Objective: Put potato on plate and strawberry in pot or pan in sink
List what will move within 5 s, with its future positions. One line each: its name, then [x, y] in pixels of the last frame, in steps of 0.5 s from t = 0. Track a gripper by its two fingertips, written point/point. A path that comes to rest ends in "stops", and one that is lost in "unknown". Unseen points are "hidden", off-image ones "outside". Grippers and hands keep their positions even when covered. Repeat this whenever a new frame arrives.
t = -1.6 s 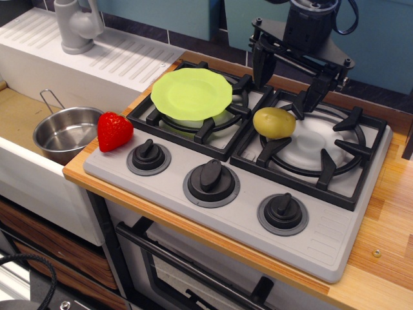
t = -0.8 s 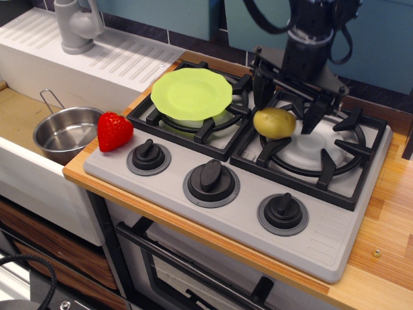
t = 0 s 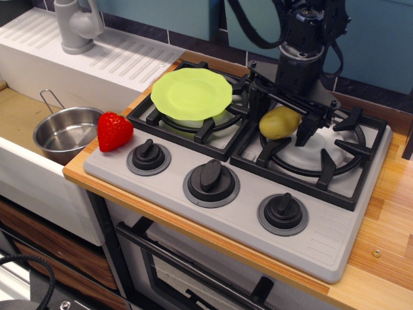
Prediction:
yellow potato: [280, 122] [279, 112] [277, 101] [259, 83] [230, 61] [204, 42] [191, 40] [193, 47] [199, 67] [199, 68] [202, 69]
black robot gripper: [256, 121]/[301, 145] [255, 112]/[297, 134] [254, 103]/[293, 124] [239, 85]/[272, 106] [213, 61]/[240, 82] [189, 42]/[212, 62] [176, 39]/[198, 58] [175, 41]/[199, 61] [176, 48]/[208, 73] [184, 54]/[216, 79] [162, 50]/[192, 75]

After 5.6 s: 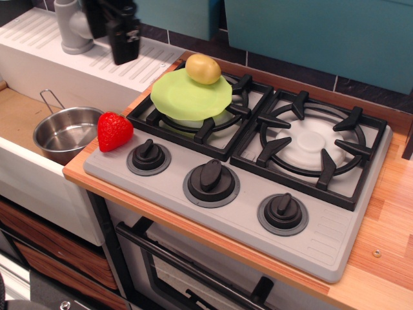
black robot gripper: [96, 37]/[121, 63] [66, 60]/[95, 90] [56, 83]/[90, 112] [67, 88]/[101, 115] [78, 92]/[111, 119] [88, 97]/[120, 122] [93, 104]/[127, 128] [96, 111]/[130, 133] [96, 115]/[130, 135] [96, 120]/[130, 139] [97, 130]/[130, 150]

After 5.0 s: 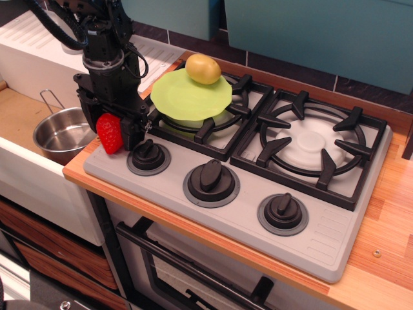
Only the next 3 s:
red strawberry: [111, 132] [93, 120] [74, 103] [62, 88] [66, 98] [78, 127] [77, 121]
black robot gripper: [97, 130]/[130, 150] [82, 118]/[112, 138] [67, 103]/[91, 121] [58, 89]/[78, 107] [55, 86]/[75, 106] [54, 91]/[77, 116] [54, 92]/[77, 117]

